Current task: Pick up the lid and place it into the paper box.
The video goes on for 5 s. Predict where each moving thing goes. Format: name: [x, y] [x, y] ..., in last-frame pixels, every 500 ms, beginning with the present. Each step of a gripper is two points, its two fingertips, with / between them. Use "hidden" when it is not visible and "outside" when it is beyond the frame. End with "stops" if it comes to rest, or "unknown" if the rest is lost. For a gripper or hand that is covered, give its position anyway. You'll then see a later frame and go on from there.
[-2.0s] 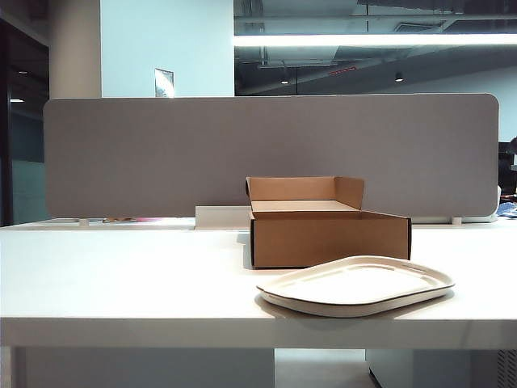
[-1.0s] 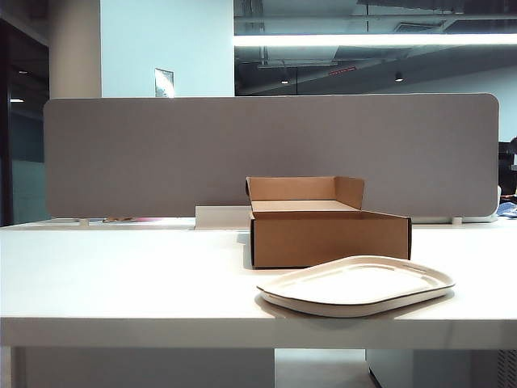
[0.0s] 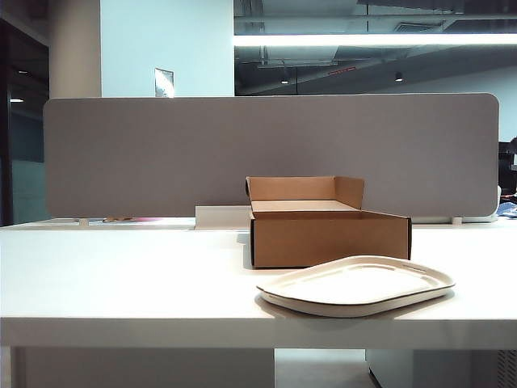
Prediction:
beige paper lid: [356, 286] [356, 286] [356, 286] [356, 286] [356, 286] [356, 286] [356, 286] [357, 288] [356, 287] [317, 230] [317, 140]
robot's right gripper: outside outside [477, 141]/[499, 153] [463, 167]/[485, 181] [454, 172]/[476, 185] [435, 238]/[465, 254] [427, 263]/[457, 277] [427, 270]/[451, 281] [437, 274]/[439, 275] [392, 194]/[394, 195] [385, 96]/[387, 97]

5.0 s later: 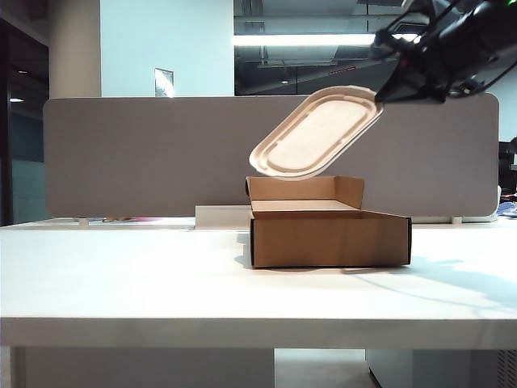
beige paper lid: [317, 133] [324, 213] [326, 238] stops
robot's right gripper: [383, 98]/[385, 99] [372, 173]/[374, 174] [394, 121]/[399, 122] [515, 102]/outside outside outside outside outside stops

